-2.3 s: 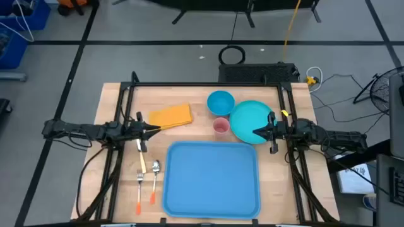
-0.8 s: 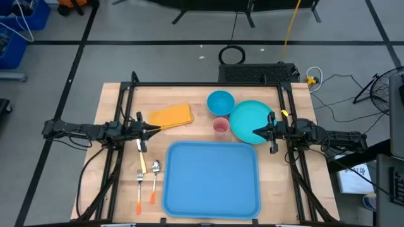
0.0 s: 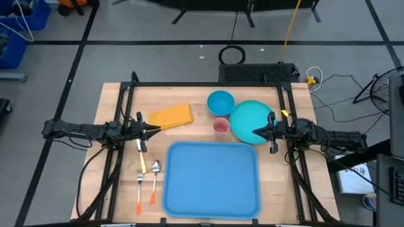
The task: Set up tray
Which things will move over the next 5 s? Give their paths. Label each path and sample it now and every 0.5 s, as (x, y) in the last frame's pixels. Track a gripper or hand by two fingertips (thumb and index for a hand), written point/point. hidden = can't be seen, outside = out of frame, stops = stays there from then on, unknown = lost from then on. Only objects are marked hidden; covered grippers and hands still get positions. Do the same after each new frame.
robot's right gripper: (252, 133)/(252, 133) (252, 133)/(252, 133) (252, 133)/(252, 133) (255, 130)/(255, 130) (263, 100)/(263, 100) (258, 95)/(262, 89) (257, 98)/(261, 91) (257, 106)/(262, 99) (260, 108)/(264, 102) (263, 104)/(263, 104) (265, 104)/(265, 104)

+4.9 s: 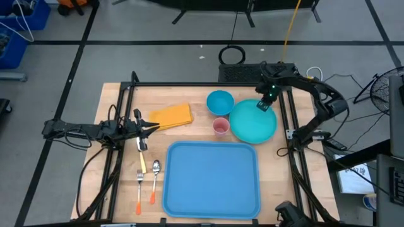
teal plate: (253, 121) (253, 113) (250, 111) (242, 134) (234, 165) (232, 178) (232, 181) stops
robot's right gripper: (264, 105)/(264, 105) (270, 97)/(270, 97) (271, 89)/(271, 89) (251, 109)/(251, 109) (234, 140)/(234, 140) (230, 152)/(230, 152) (229, 154)/(229, 154) (230, 155)/(230, 155) (229, 156)/(229, 155) (230, 156)/(229, 151) (235, 134)/(235, 133)

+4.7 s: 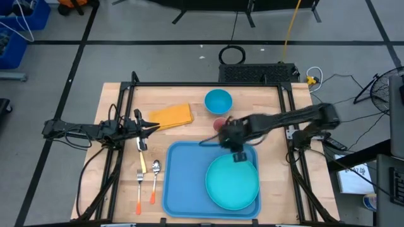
hand on the left: outside outside outside outside outside (203, 221)/(205, 207) (200, 221)/(202, 206) (198, 221)/(199, 207) (197, 221)/(200, 211) (197, 221)/(199, 213) outside
robot's left gripper: (160, 124)/(160, 127) (160, 125)/(160, 127) (159, 121)/(159, 123) (160, 104)/(161, 105) (197, 87)/(197, 88) (216, 78)/(218, 88) (216, 84)/(219, 94) (210, 86)/(213, 96) (212, 89)/(214, 94) (216, 89)/(216, 89) (208, 80)/(208, 80)
robot's right gripper: (229, 149)/(228, 143) (246, 126)/(246, 125) (246, 132)/(246, 132) (245, 128)/(245, 128) stops

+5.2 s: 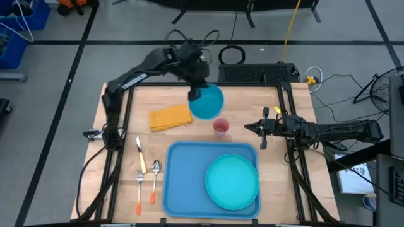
blue bowl: (206, 102) (193, 132) (208, 164) (222, 174) (230, 178) (231, 180) stops
robot's left gripper: (208, 86)/(208, 86) (196, 113)/(196, 114) (213, 147)/(213, 147) (231, 159)/(231, 159) (234, 164)/(233, 164) (234, 165)/(234, 166) (235, 164)/(235, 165) (237, 166)/(236, 168) (220, 148)/(217, 157) (167, 132)/(167, 133) (164, 128)/(164, 128)

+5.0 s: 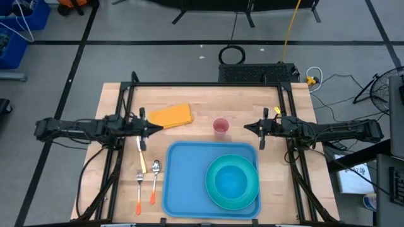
robot's right gripper: (244, 126)/(244, 126) (244, 126)/(244, 126) (244, 124)/(244, 124) (242, 135)/(242, 135) (234, 159)/(234, 153) (233, 165)/(233, 154) (234, 169)/(234, 159) (234, 168)/(234, 164) (234, 166)/(234, 166) (233, 168)/(233, 165) (226, 148)/(227, 141)

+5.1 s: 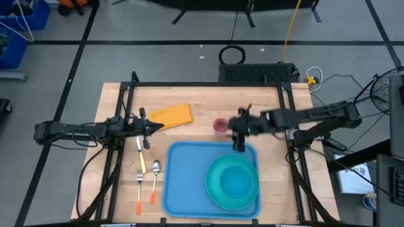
robot's right gripper: (226, 137)/(227, 130) (226, 123)/(227, 117) (221, 125)/(221, 118) (217, 135)/(217, 128) (218, 133)/(218, 127) (220, 133)/(220, 133) (214, 133)/(214, 133) (207, 157)/(207, 157) (204, 171)/(204, 171) stops

